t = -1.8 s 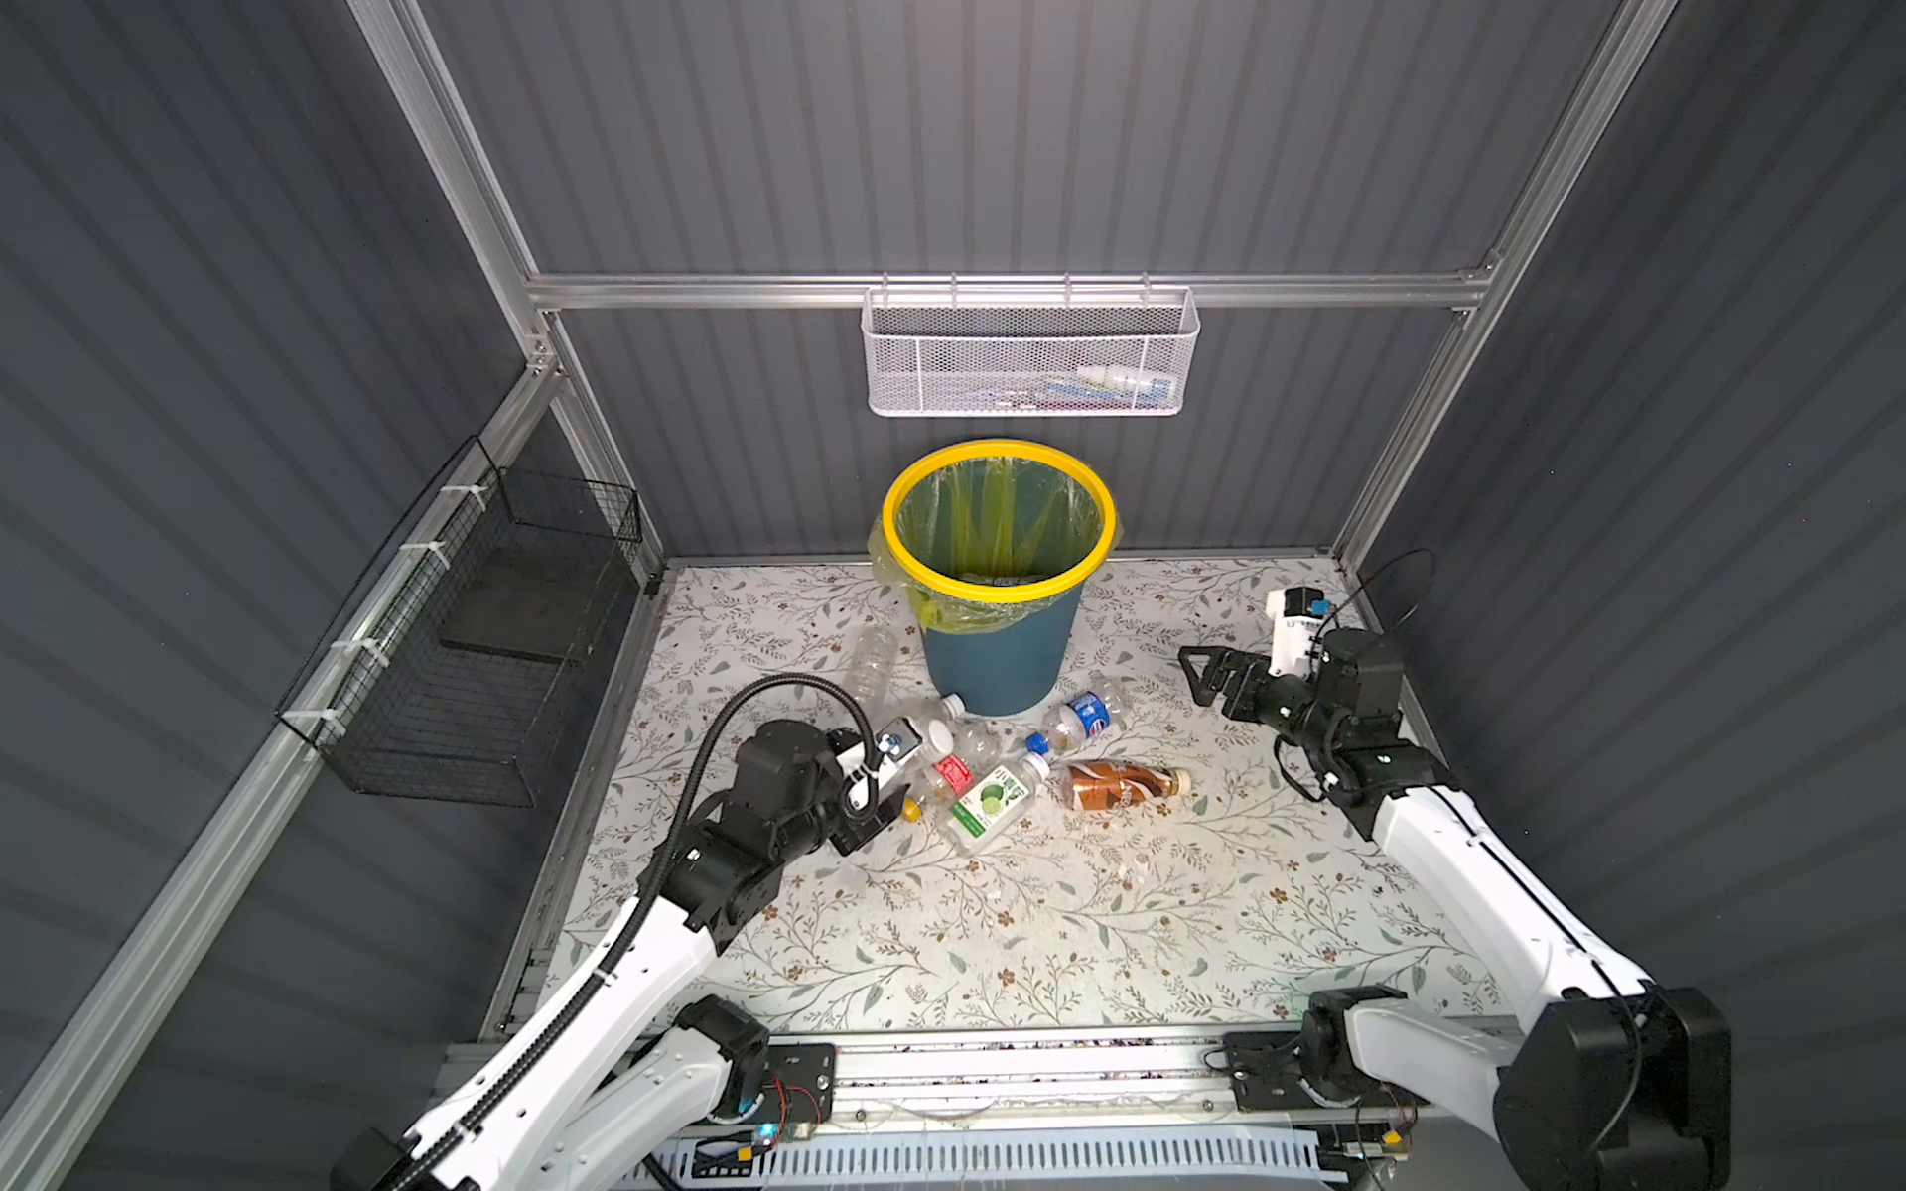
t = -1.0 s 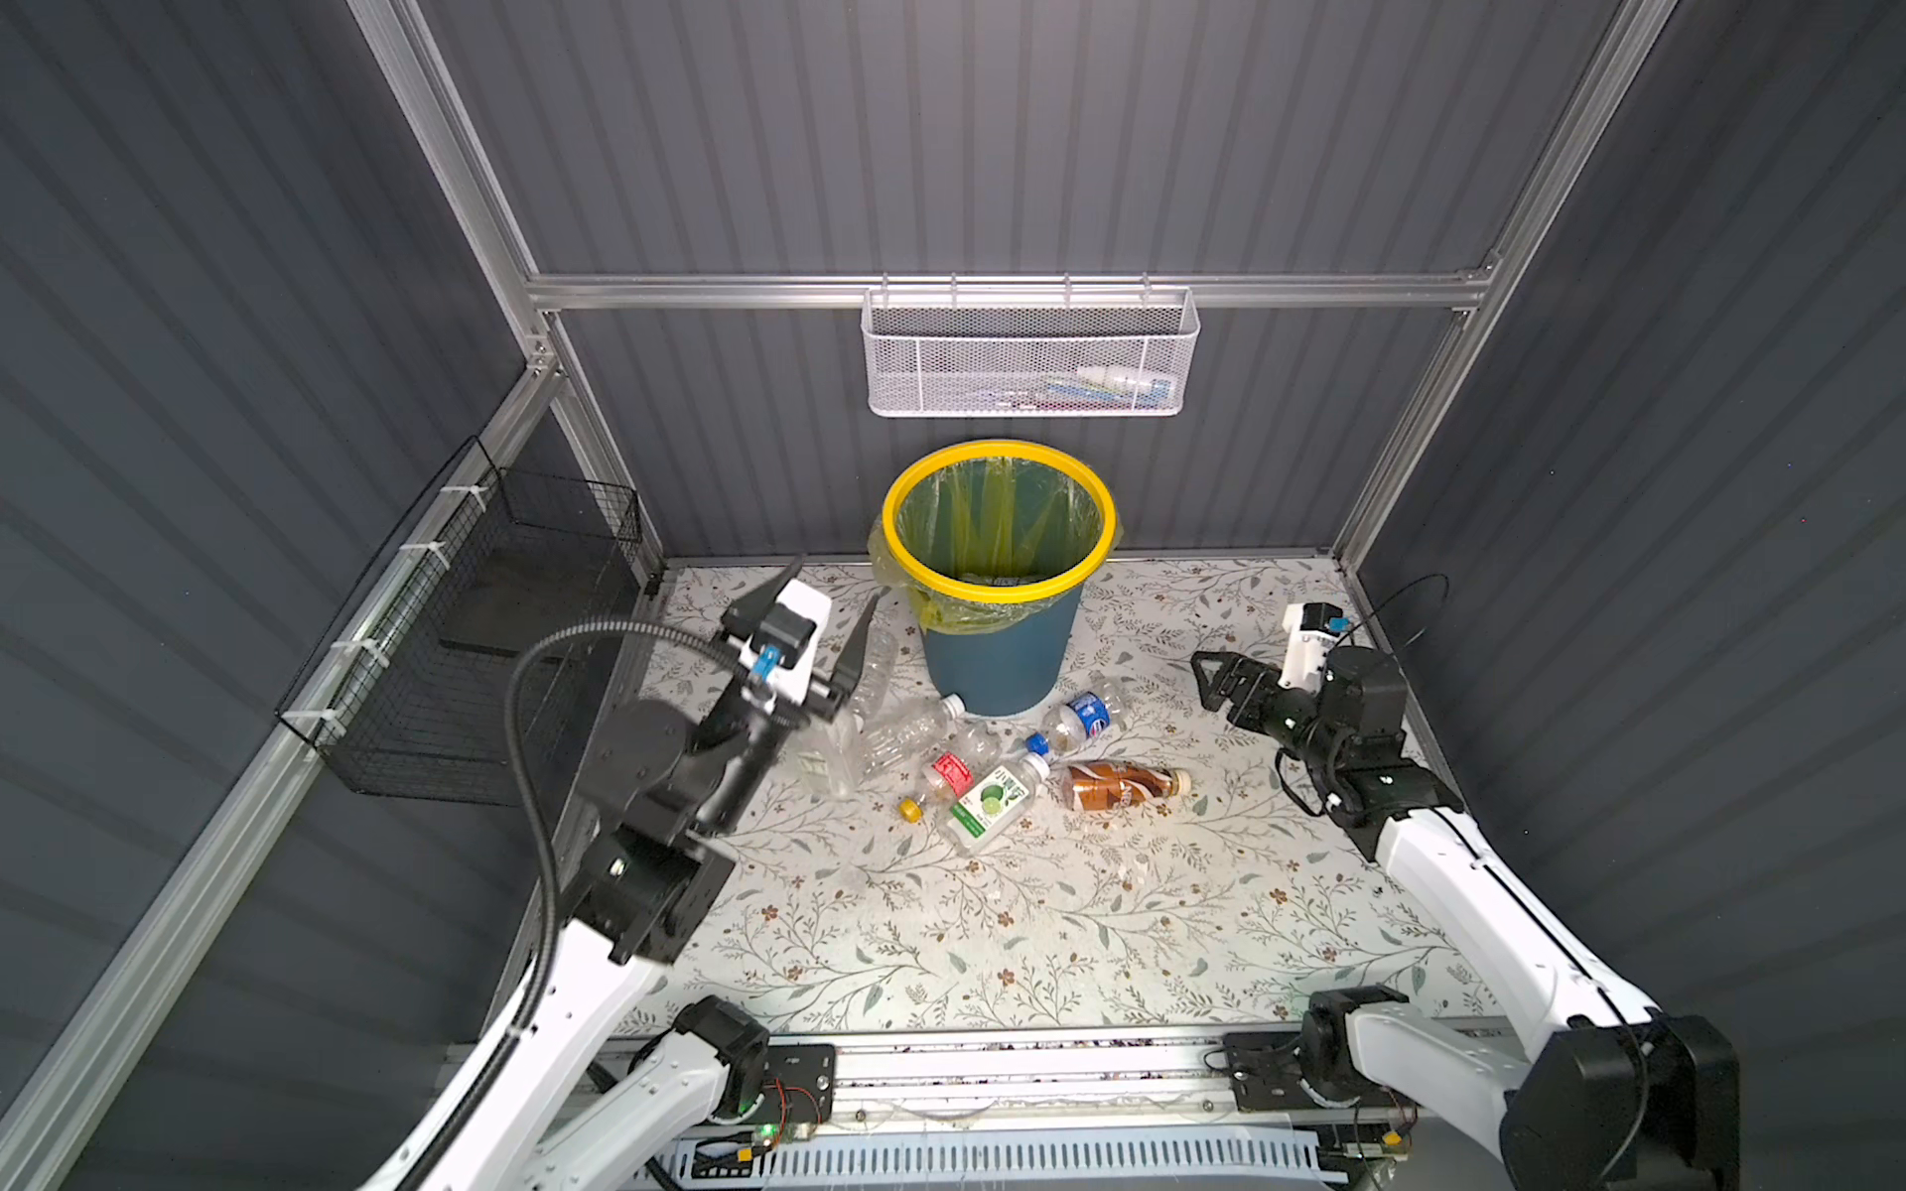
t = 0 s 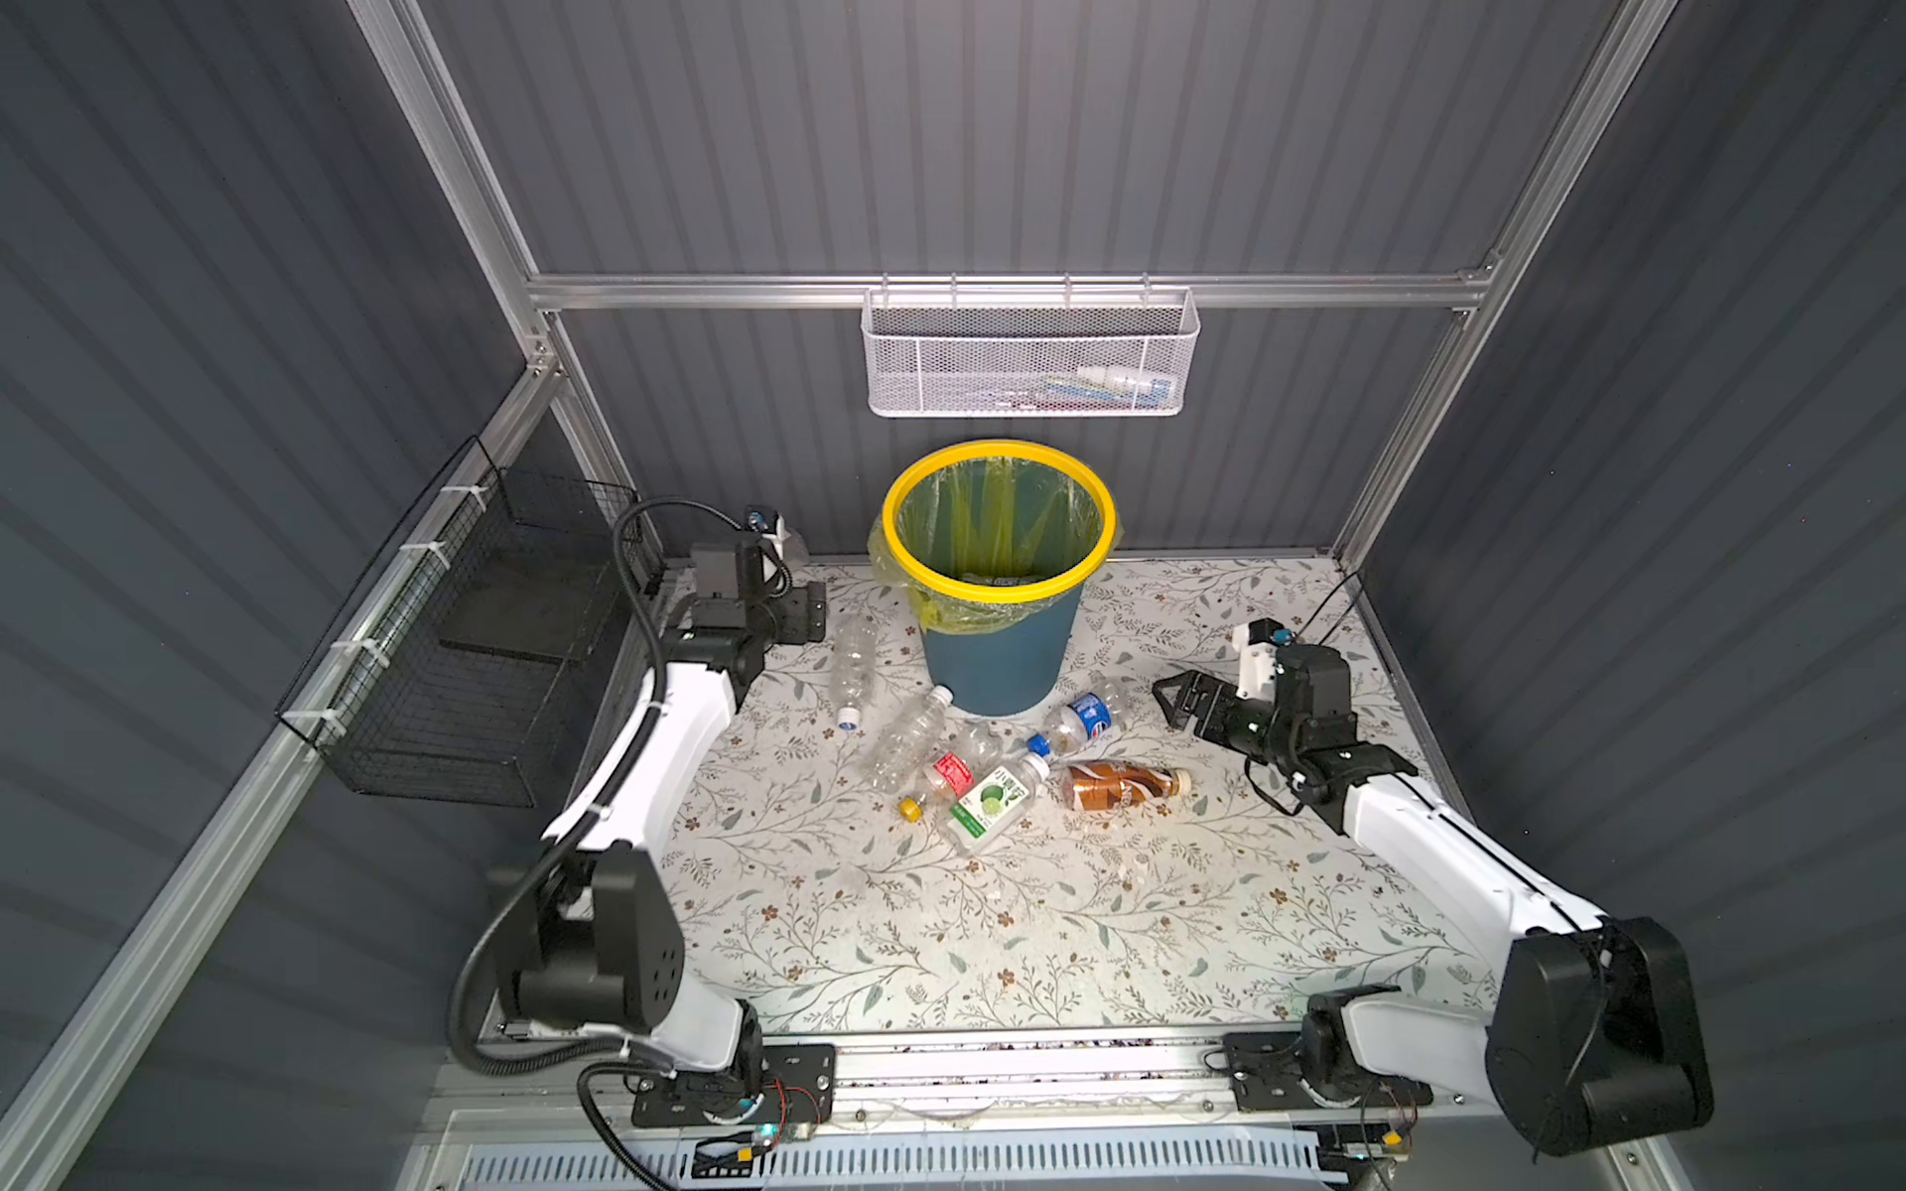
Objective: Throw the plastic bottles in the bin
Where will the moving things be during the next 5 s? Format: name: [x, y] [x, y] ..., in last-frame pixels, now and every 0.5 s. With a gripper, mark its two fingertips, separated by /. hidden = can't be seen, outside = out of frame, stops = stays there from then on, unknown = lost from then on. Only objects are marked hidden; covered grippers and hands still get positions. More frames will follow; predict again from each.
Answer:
left gripper: [822, 584]/[822, 634] [829, 569]/[829, 609] [802, 547]/[793, 586] [813, 540]/[810, 578] [807, 551]/[804, 586] [812, 591]/[806, 629] [807, 595]/[801, 637] [804, 611]/[790, 654] [802, 634]/[782, 673] [799, 654]/[781, 693] [788, 651]/[773, 690]
right gripper: [1153, 685]/[1173, 727] [1118, 692]/[1144, 729] [1082, 687]/[1109, 720] [1048, 682]/[1081, 715] [1040, 679]/[1076, 715] [1048, 681]/[1082, 717] [1053, 690]/[1086, 726] stops

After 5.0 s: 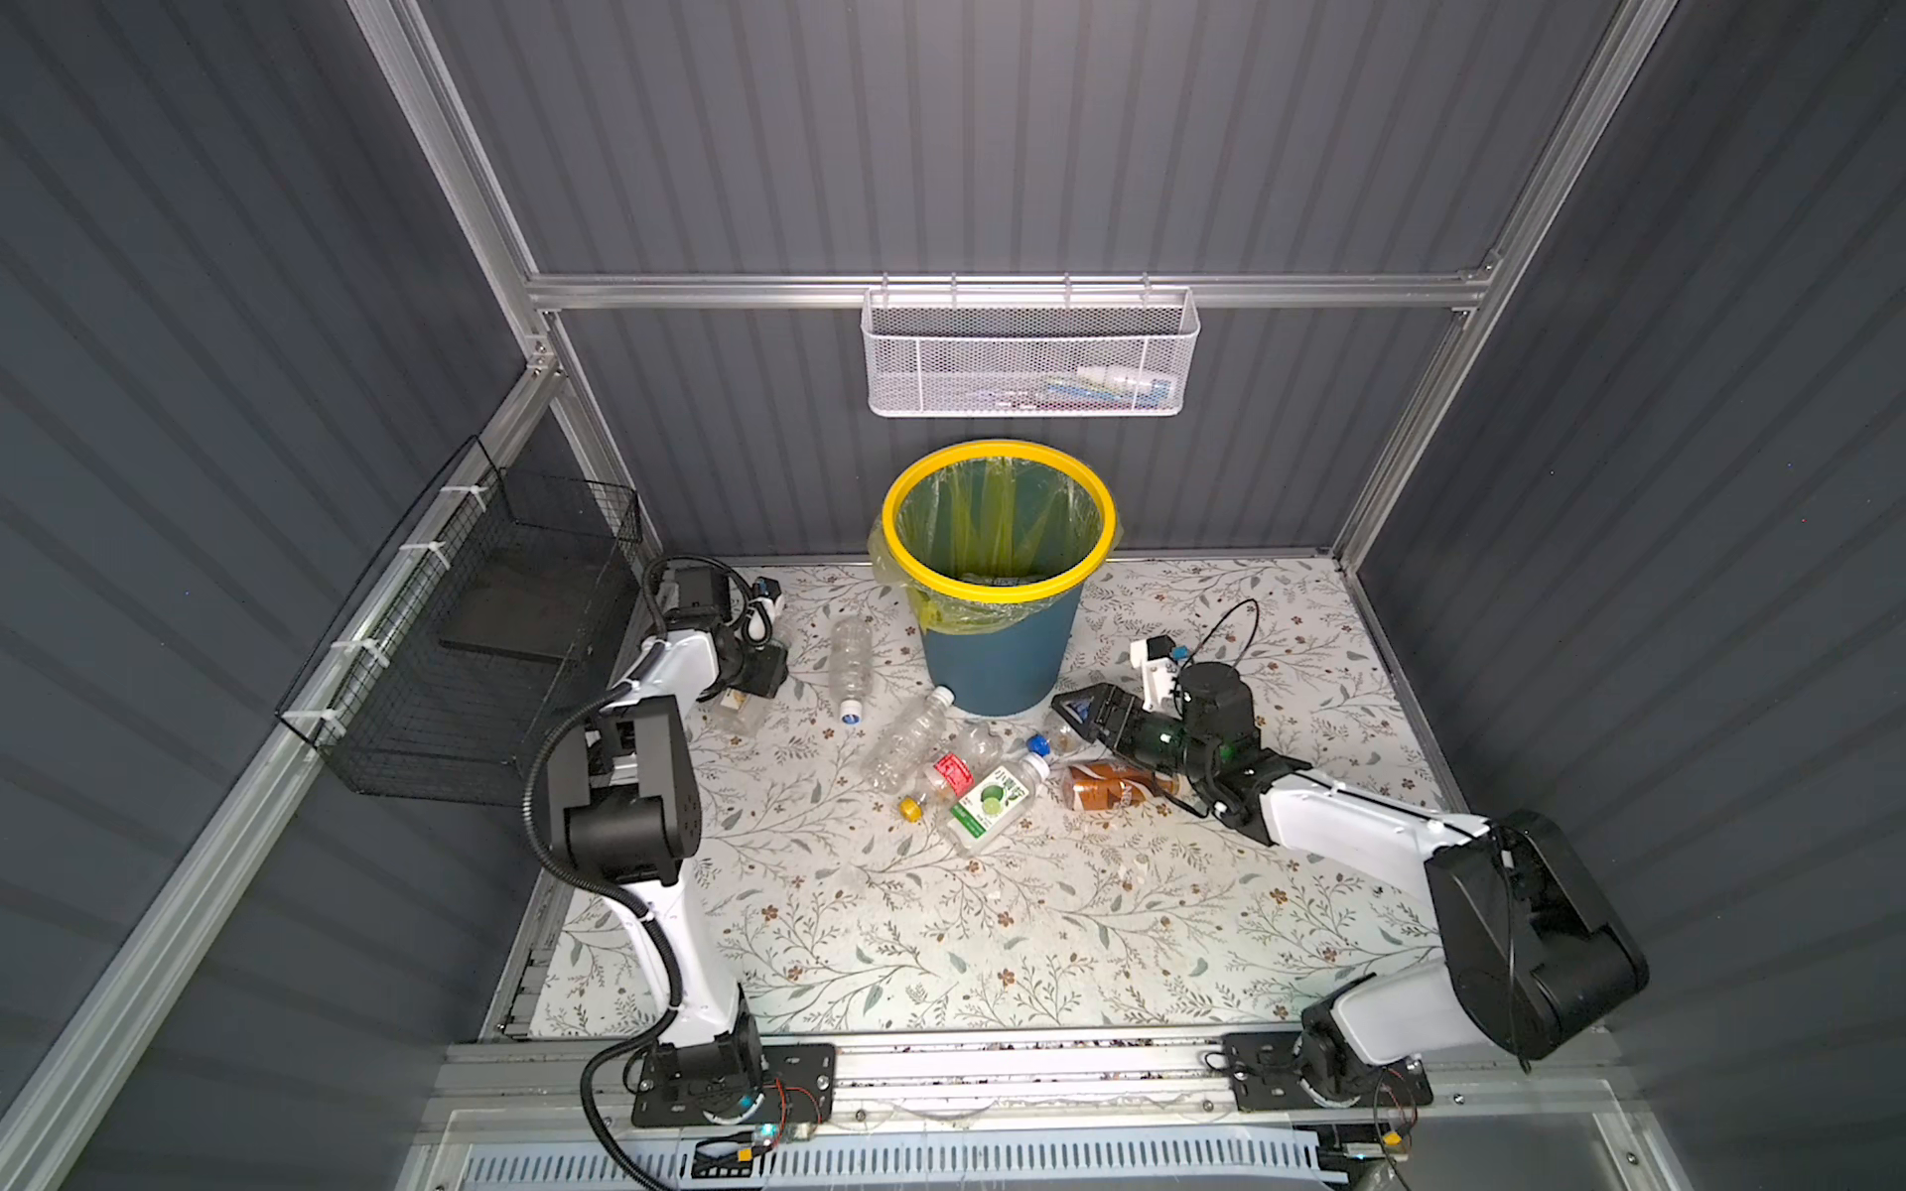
clear bottle with green band: [744, 667] [769, 622] [808, 553] [1016, 531] [1016, 569] stops
brown tea bottle: [1123, 786] [1123, 786] [1123, 786] [1123, 786] [1123, 786] [1123, 786] [1123, 786] [1125, 789] [1144, 750] [1159, 620] [1132, 427]
left gripper: [789, 652]/[771, 694] [769, 630]/[801, 634] [785, 553]/[836, 559] [966, 490]/[962, 544] [822, 557]/[828, 613] [816, 614]/[822, 668] [819, 643]/[825, 700] [819, 643]/[825, 700] [820, 644]/[826, 701] [825, 644]/[832, 699] [832, 639]/[842, 691]
right gripper: [1051, 700]/[1087, 738] [1069, 705]/[1099, 746] [1088, 721]/[1114, 760] [1104, 728]/[1127, 772] [1117, 768]/[1132, 804] [1113, 762]/[1132, 808] [1102, 756]/[1126, 810] [1094, 761]/[1118, 817] [1110, 738]/[1136, 785] [1122, 633]/[1151, 673] [1091, 457]/[1116, 510]

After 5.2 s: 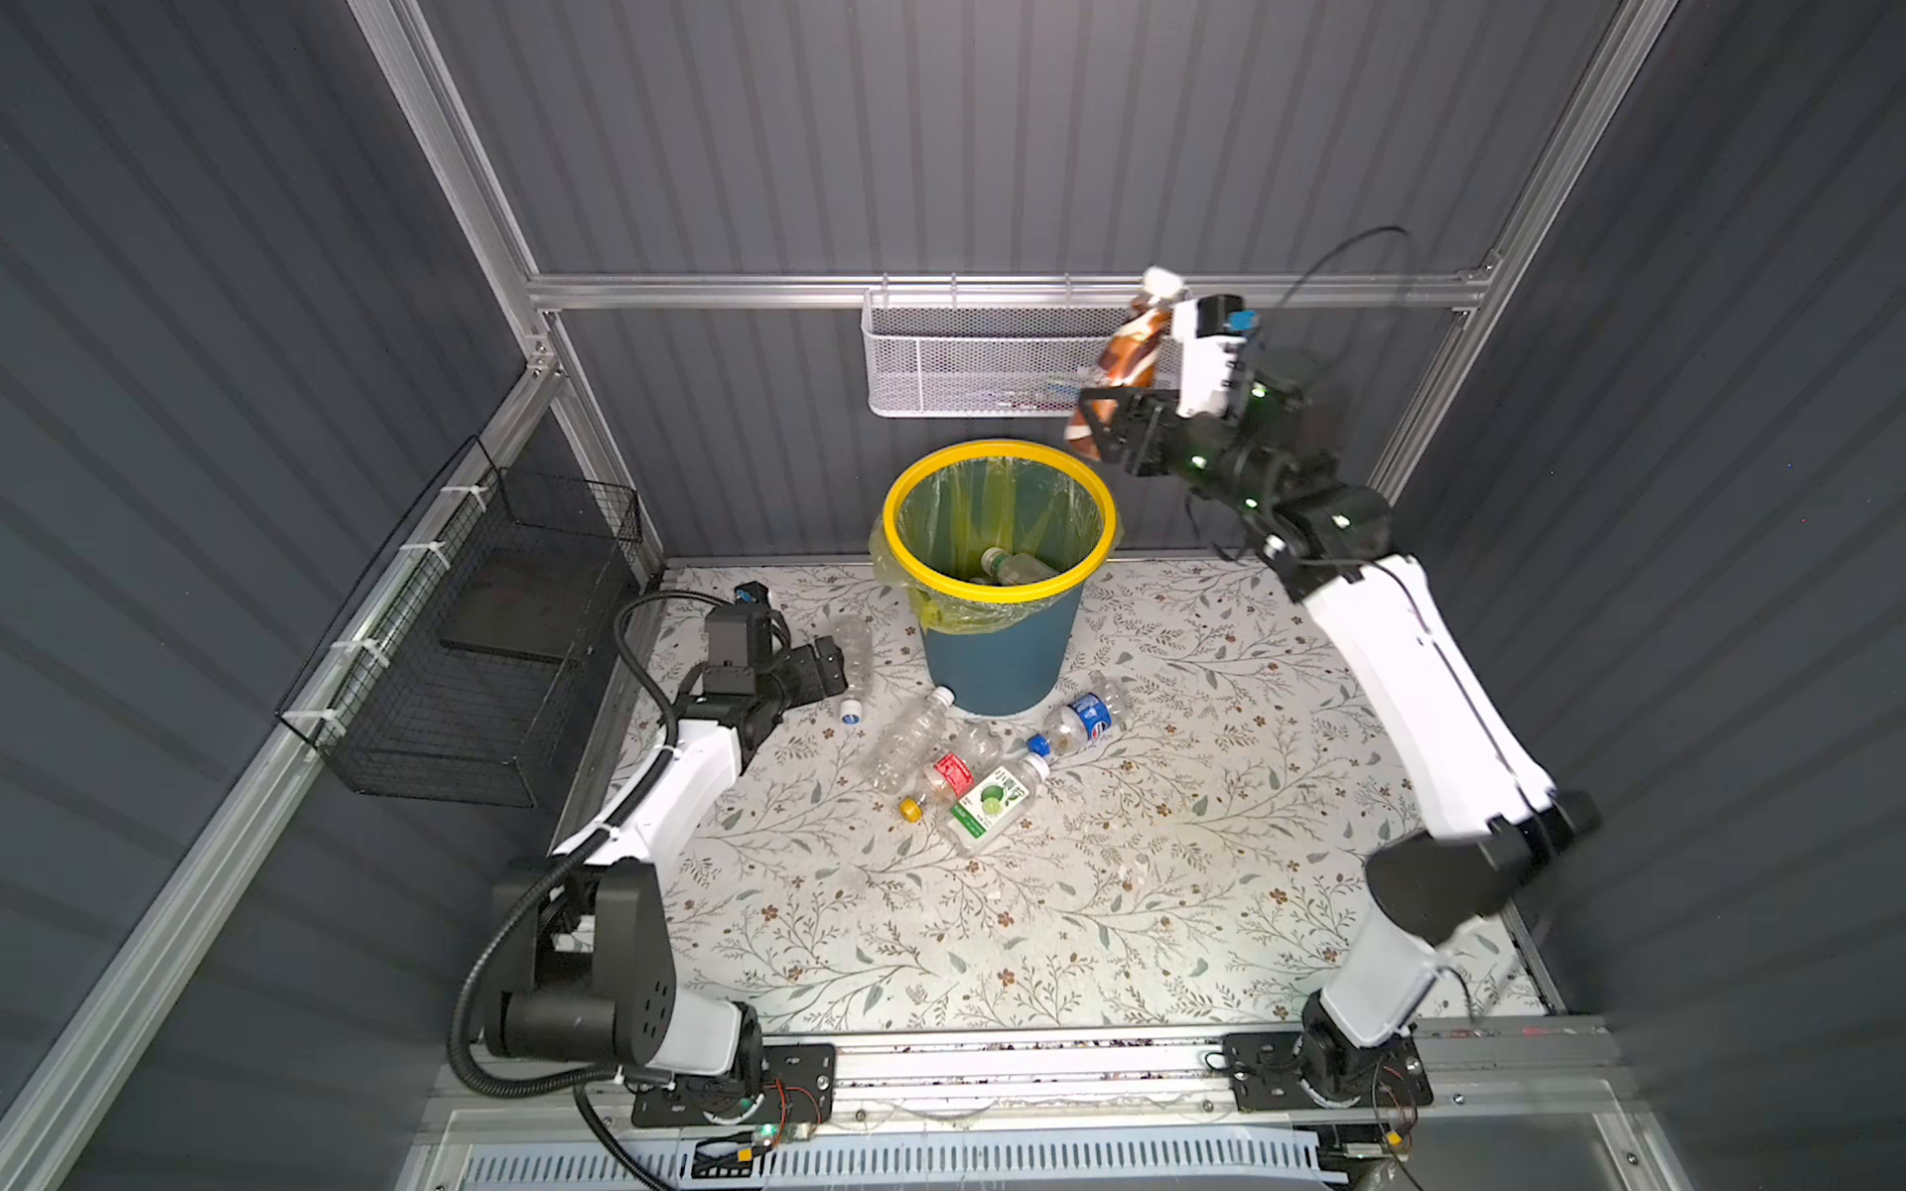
brown tea bottle: [1123, 363] [989, 544] [980, 557] stops
slim clear bottle: [852, 670] [852, 670] [858, 668] [854, 682] [817, 664] [788, 558] [767, 426] [1019, 548] [1017, 553] [1014, 564] [1012, 572]
left gripper: [834, 637]/[846, 688] [862, 629]/[871, 674] [884, 630]/[886, 672] [874, 647]/[874, 685] [828, 630]/[837, 675] [785, 542]/[814, 561] [747, 433]/[799, 412] [965, 447]/[953, 509] [885, 505]/[883, 567] [829, 581]/[832, 641] [793, 631]/[799, 692]
right gripper: [1081, 399]/[1105, 456] [1131, 491]/[1144, 542] [1173, 597]/[1188, 644] [1187, 634]/[1200, 679] [1182, 642]/[1196, 686] [1176, 646]/[1191, 689] [1171, 649]/[1186, 691] [1155, 661]/[1173, 700] [1131, 674]/[1150, 715] [1101, 684]/[1123, 727] [1079, 692]/[1103, 735]

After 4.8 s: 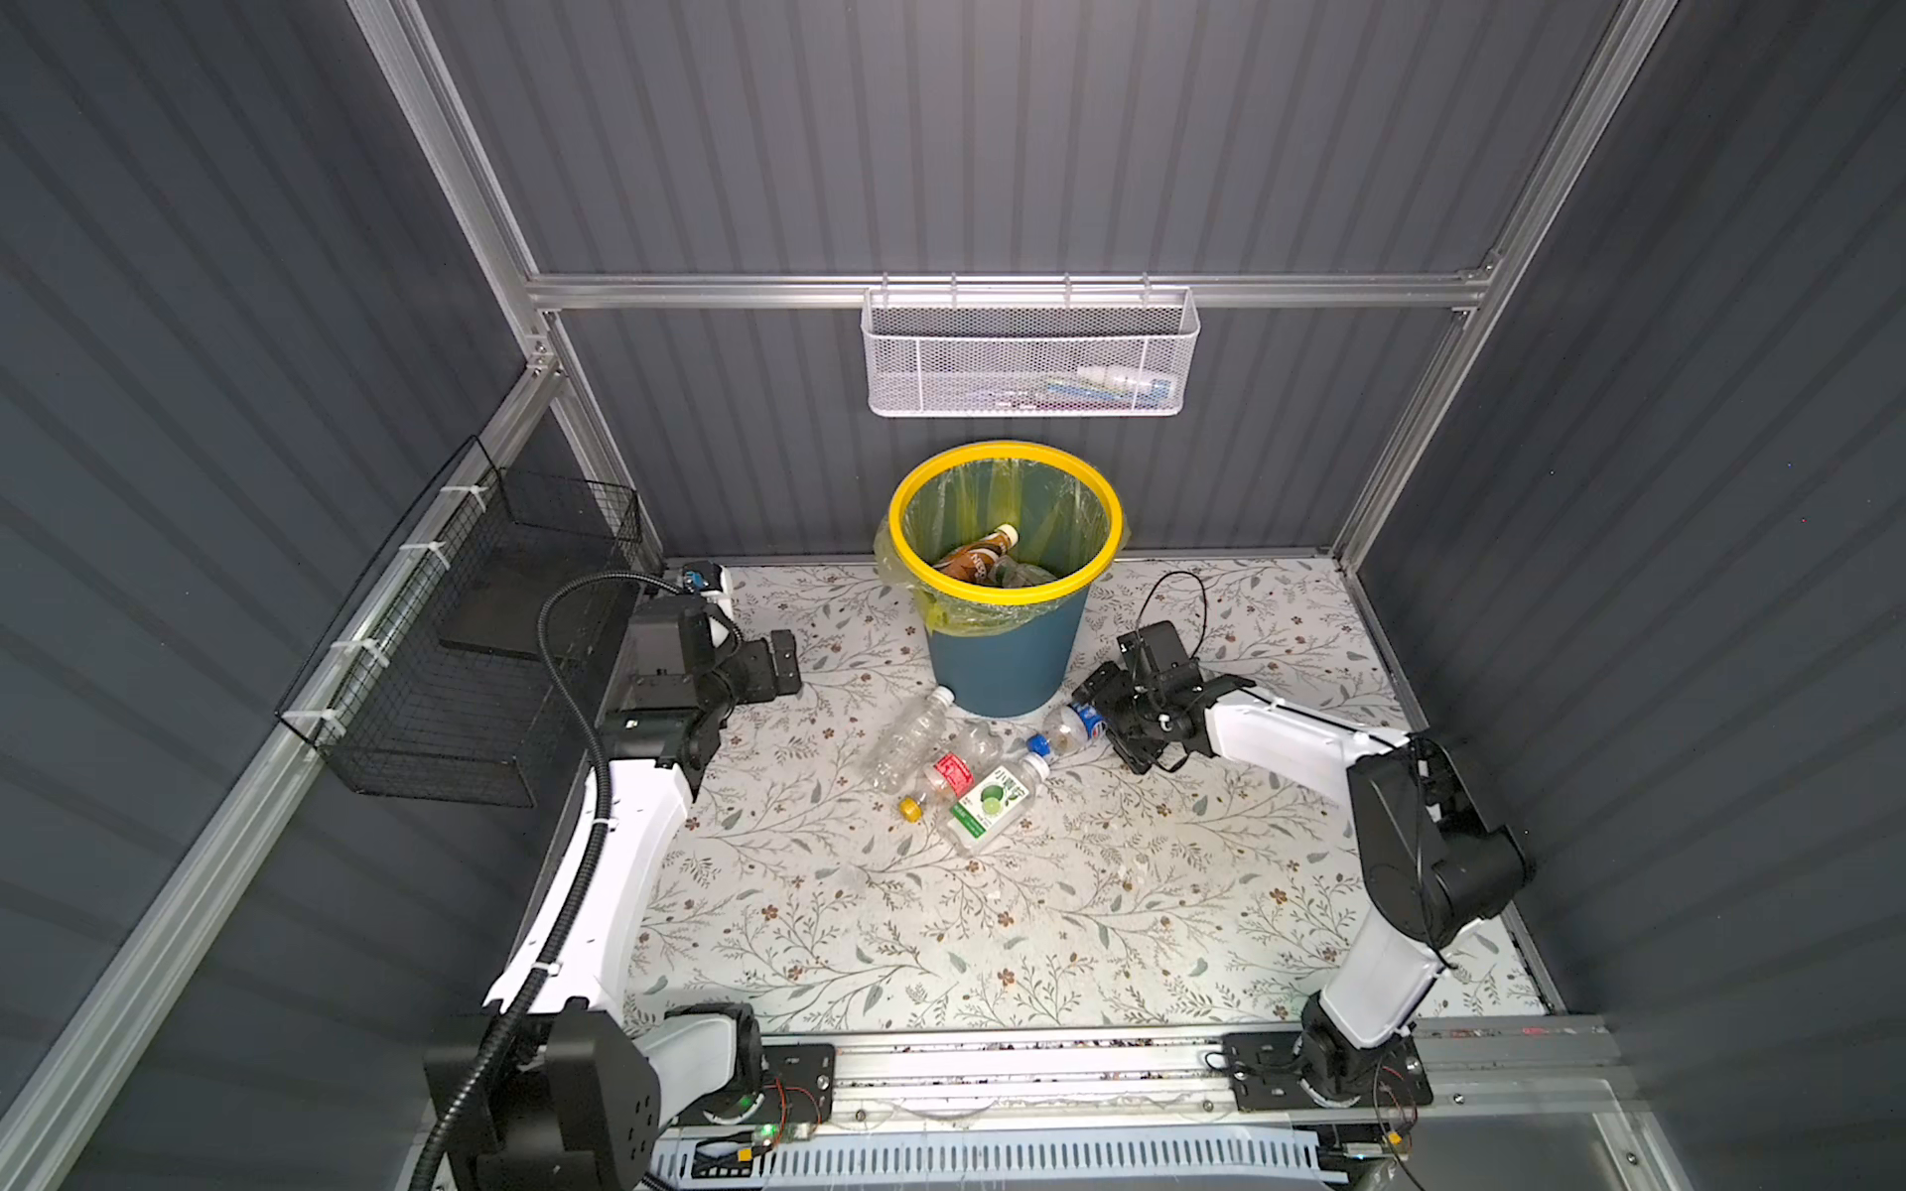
blue-label bottle: [1078, 721] [1078, 721] [1078, 721] [1093, 724] [1151, 690] [1252, 640] [1289, 593] [1176, 578] [1064, 563] [1019, 557] [1019, 557]
clear bottle with white cap: [908, 732] [908, 732] [908, 732] [908, 732] [908, 732] [908, 732] [909, 733] [910, 734] [911, 735] [905, 732] [871, 703]
left gripper: [792, 631]/[798, 691] [795, 631]/[801, 694] [798, 634]/[804, 694] [810, 634]/[813, 694] [833, 645]/[829, 703] [865, 672]/[858, 728] [887, 693]/[880, 749] [902, 707]/[899, 759] [917, 721]/[918, 770] [918, 725]/[919, 772] [875, 709]/[888, 738]
right gripper: [1081, 691]/[1105, 735] [1075, 694]/[1099, 735] [1075, 700]/[1099, 738] [1087, 700]/[1111, 738] [1146, 673]/[1169, 710] [1241, 635]/[1266, 676] [1298, 606]/[1329, 643] [1266, 610]/[1293, 651] [1234, 615]/[1256, 658] [1219, 621]/[1240, 664] [1201, 645]/[1227, 685]

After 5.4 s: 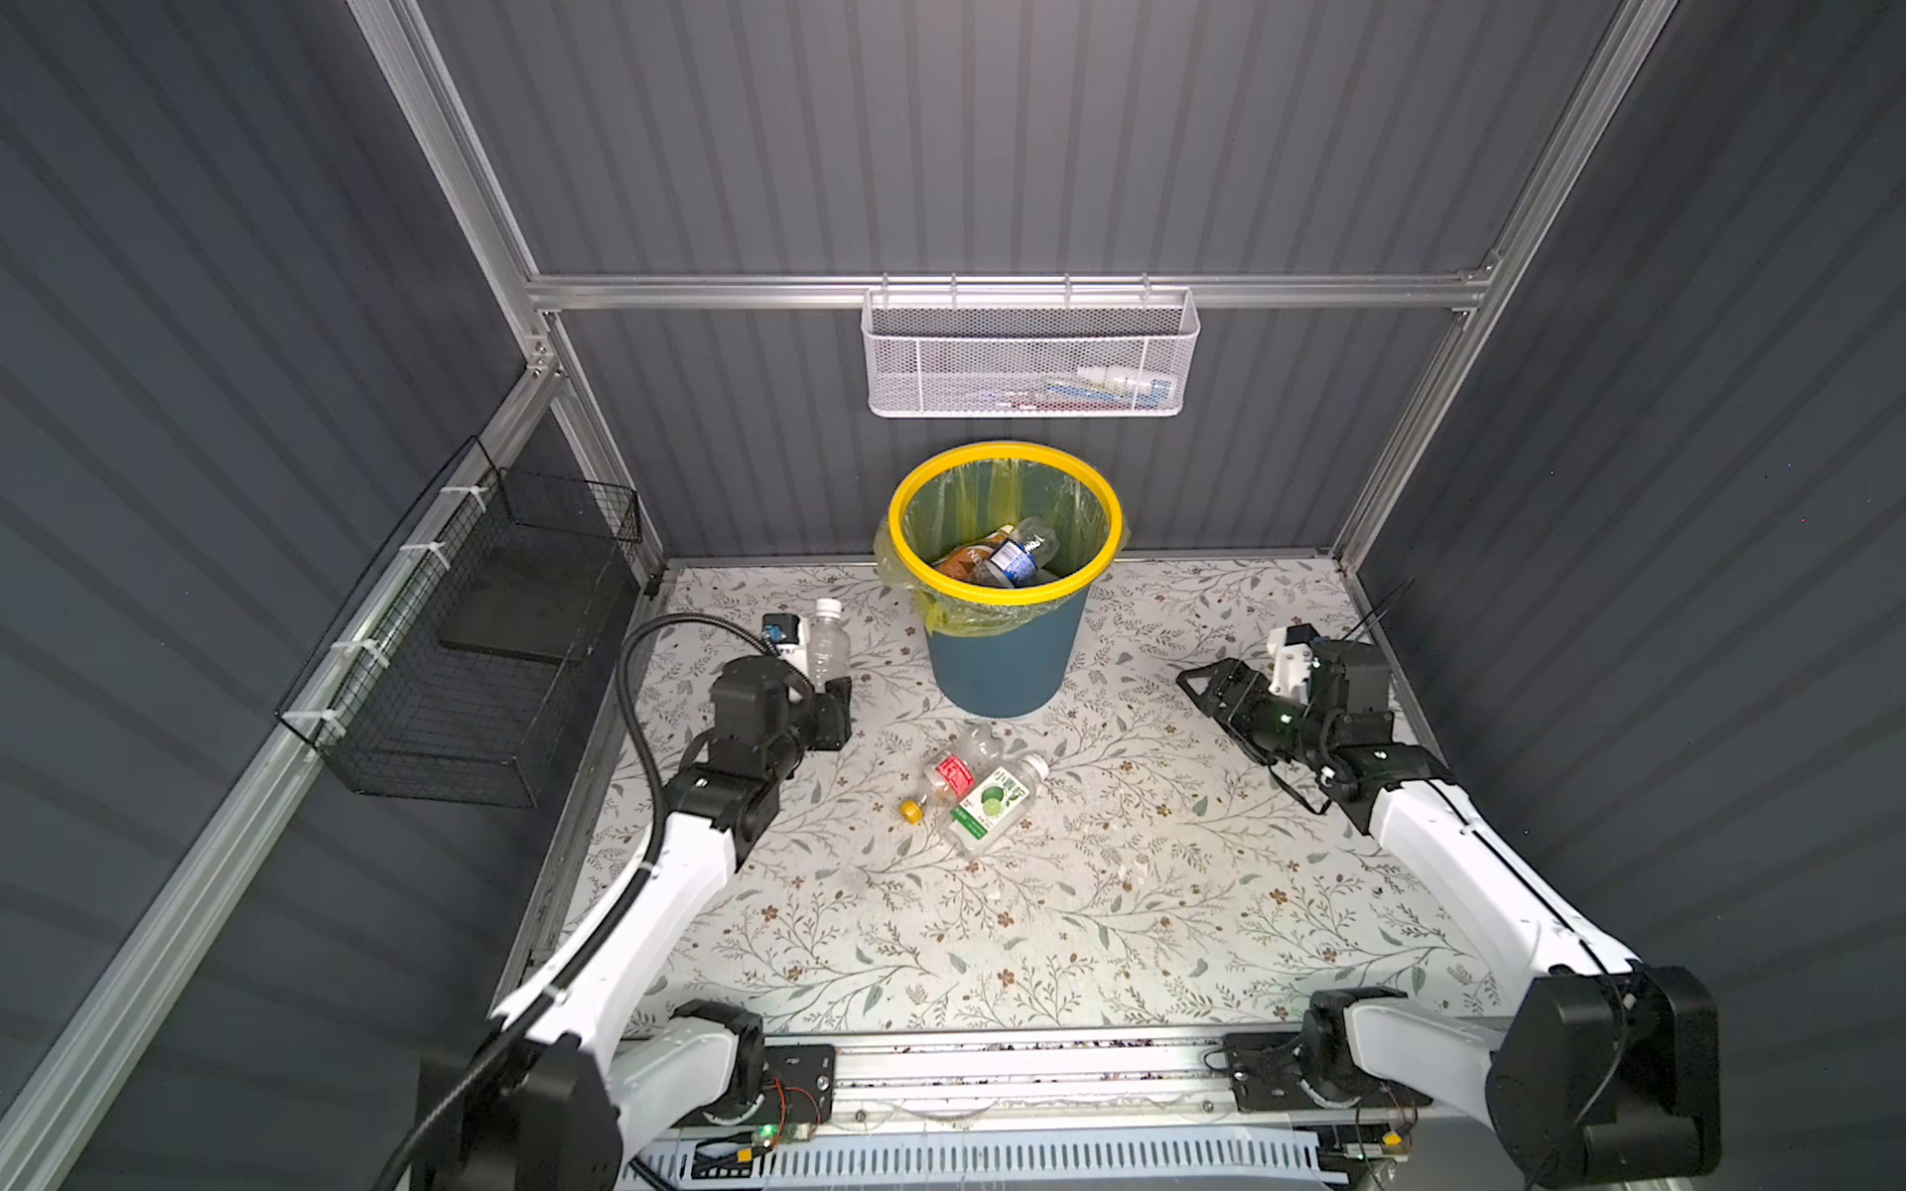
clear bottle with white cap: [828, 664] [709, 607] [947, 402] [1029, 506] [1045, 527] stops
left gripper: [816, 688]/[849, 688] [691, 628]/[759, 616] [920, 435]/[974, 432] [863, 482]/[867, 543] [830, 570]/[827, 637] [816, 628]/[816, 691] stops
right gripper: [1176, 676]/[1209, 712] [1162, 679]/[1191, 715] [1144, 676]/[1173, 715] [1119, 693]/[1144, 727] [1054, 726]/[1080, 758] [986, 759]/[1016, 795] [981, 772]/[1013, 810] [996, 774]/[1027, 813] [1029, 772]/[1061, 808] stops

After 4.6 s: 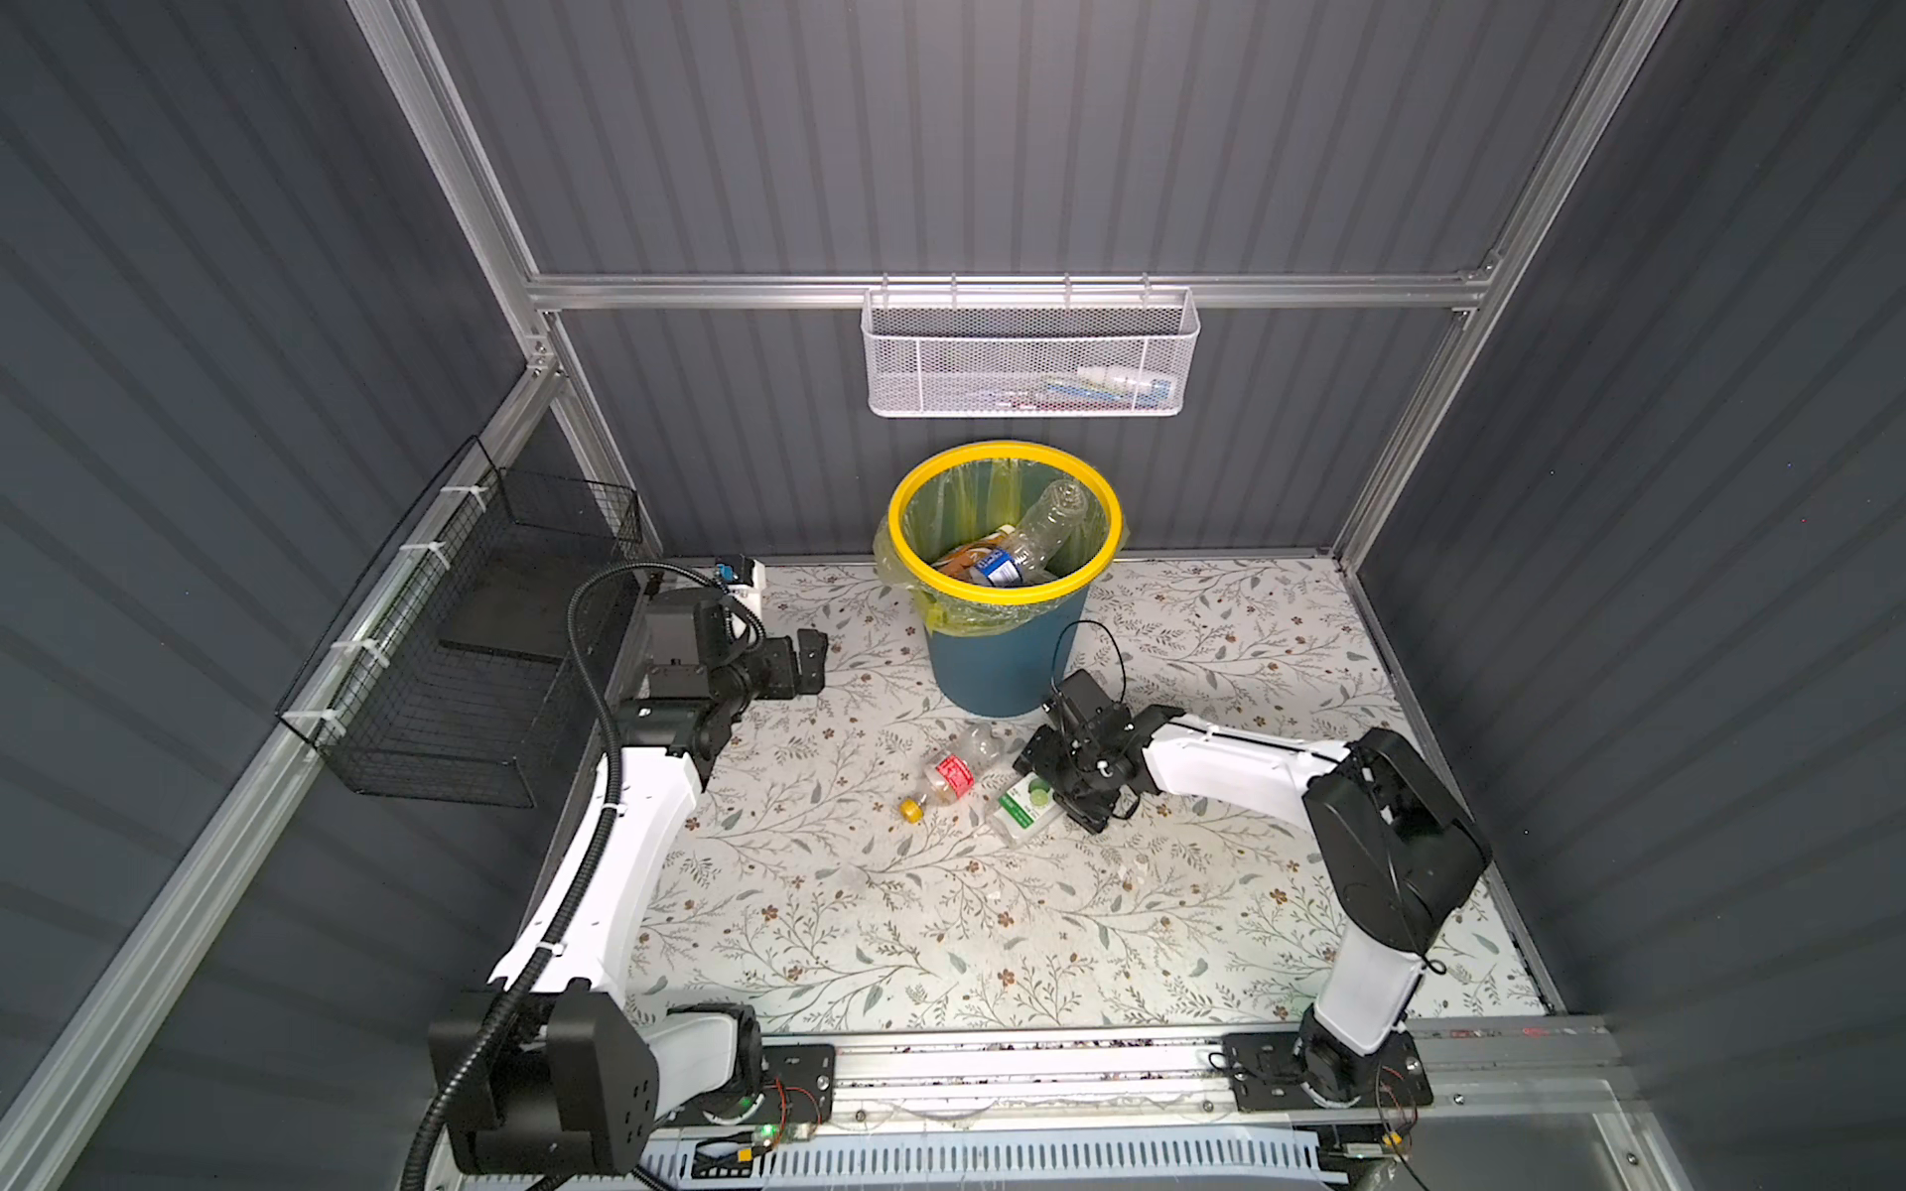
square lime-label bottle: [1030, 798] [1030, 795] [1057, 808] [1060, 810] [1058, 810] [1081, 810] [1161, 757] [1278, 584] [965, 494] [974, 539] [974, 539]
left gripper: [825, 631]/[822, 691] [828, 631]/[825, 694] [828, 631]/[825, 694] [828, 631]/[825, 694] [831, 634]/[825, 694] [833, 634]/[827, 694] [867, 663]/[854, 722] [929, 729]/[908, 789] [956, 741]/[935, 798] [968, 756]/[947, 807] [980, 759]/[959, 807]
right gripper: [1019, 762]/[1057, 804] [1021, 759]/[1060, 801] [1050, 767]/[1089, 801] [1045, 769]/[1090, 801] [1037, 773]/[1085, 809] [1065, 772]/[1108, 805] [1148, 719]/[1185, 768] [1260, 563]/[1290, 634] [1030, 456]/[1036, 515] [1209, 512]/[1212, 569] [1230, 578]/[1233, 628]

